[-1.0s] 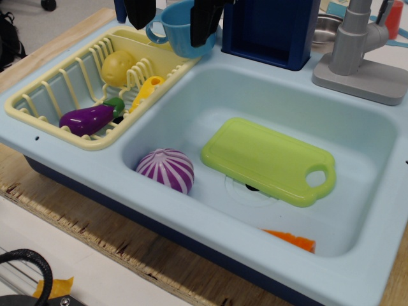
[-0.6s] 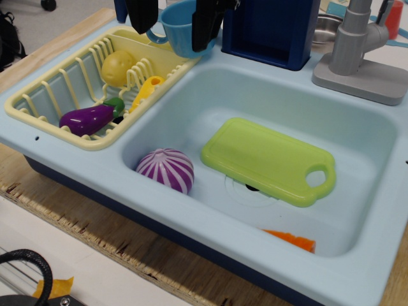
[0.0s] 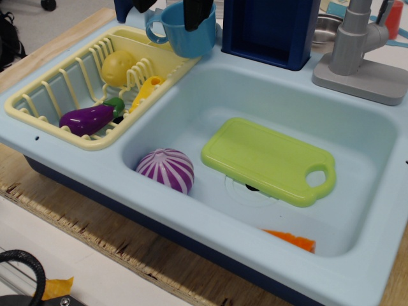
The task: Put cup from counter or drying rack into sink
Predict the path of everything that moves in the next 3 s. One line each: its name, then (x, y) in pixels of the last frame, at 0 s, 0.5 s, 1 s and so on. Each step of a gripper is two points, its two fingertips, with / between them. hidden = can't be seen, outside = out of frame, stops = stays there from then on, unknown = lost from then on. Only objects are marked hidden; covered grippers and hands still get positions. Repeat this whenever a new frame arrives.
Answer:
blue plastic cup: (187, 29) (186, 28) (184, 26) (185, 26) (168, 38) (180, 59) (205, 85)
black robot gripper: (142, 11)/(191, 30) (166, 22)/(205, 41) (189, 20)/(226, 41) (195, 23)/(224, 37) (181, 54)/(193, 65) (197, 73)/(210, 87) (225, 101)/(239, 115)

